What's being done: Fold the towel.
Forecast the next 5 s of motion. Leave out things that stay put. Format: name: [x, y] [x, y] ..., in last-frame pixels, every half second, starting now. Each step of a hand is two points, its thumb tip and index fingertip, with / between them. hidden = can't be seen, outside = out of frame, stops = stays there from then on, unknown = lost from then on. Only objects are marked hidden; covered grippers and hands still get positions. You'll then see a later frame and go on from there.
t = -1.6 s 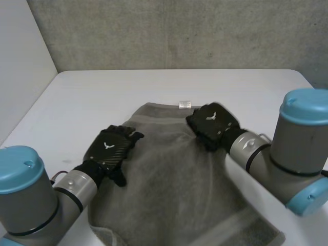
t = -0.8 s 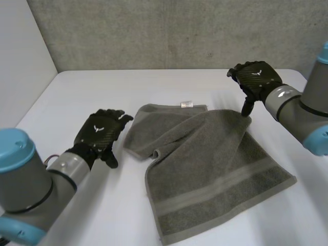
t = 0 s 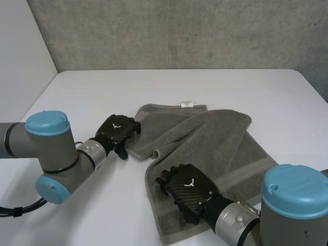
grey towel: [202, 164] [202, 164] [202, 164] [202, 164] [202, 164] [202, 162] [206, 149] [212, 148] [216, 124] [180, 118] [180, 90]
left black-gloved robot hand: [124, 157]/[139, 132] [124, 152]/[134, 136] [124, 147]/[130, 140] [124, 147]/[130, 139] [125, 147]/[130, 139] [125, 147]/[130, 139] [125, 147]/[131, 138] [134, 146]/[140, 137] [102, 102]/[109, 91] [85, 76]/[94, 63] [94, 47]/[101, 35]
right black-gloved robot hand: [189, 220]/[159, 182] [182, 233]/[155, 200] [178, 240]/[152, 210] [186, 229]/[156, 194] [182, 238]/[152, 204] [175, 225]/[152, 202] [188, 196]/[167, 173] [243, 168]/[228, 148] [301, 95]/[288, 79] [309, 63]/[298, 50] [278, 28]/[268, 15]

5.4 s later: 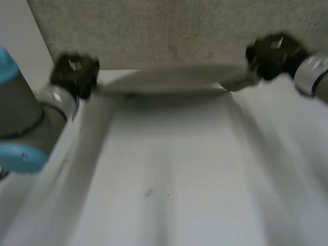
grey towel: [172, 82] [165, 122] [167, 123] [170, 124] [175, 124] [182, 141] [184, 150] [183, 143] [182, 142] [182, 142] [202, 144]
left black-gloved robot hand: [89, 95]/[95, 86] [107, 161]/[113, 152] [111, 160]/[117, 151] [100, 161]/[106, 150] [86, 161]/[93, 148] [70, 169]/[81, 154] [79, 155]/[90, 141] [93, 126]/[101, 109] [87, 118]/[98, 83] [86, 146]/[99, 102] [86, 156]/[99, 110]
right black-gloved robot hand: [260, 75]/[251, 65] [260, 139]/[251, 129] [275, 134]/[266, 123] [281, 135]/[272, 124] [285, 137]/[275, 126] [302, 159]/[288, 147] [294, 149]/[281, 138] [274, 117]/[263, 99] [278, 94]/[266, 59] [281, 150]/[265, 112] [311, 150]/[298, 132]

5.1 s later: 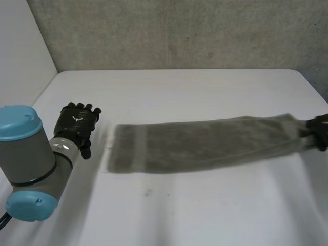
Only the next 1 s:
grey towel: [208, 144] [202, 146] [197, 147]
right black-gloved robot hand: [319, 146]/[306, 133] [246, 147]/[232, 126] [173, 149]/[157, 119]

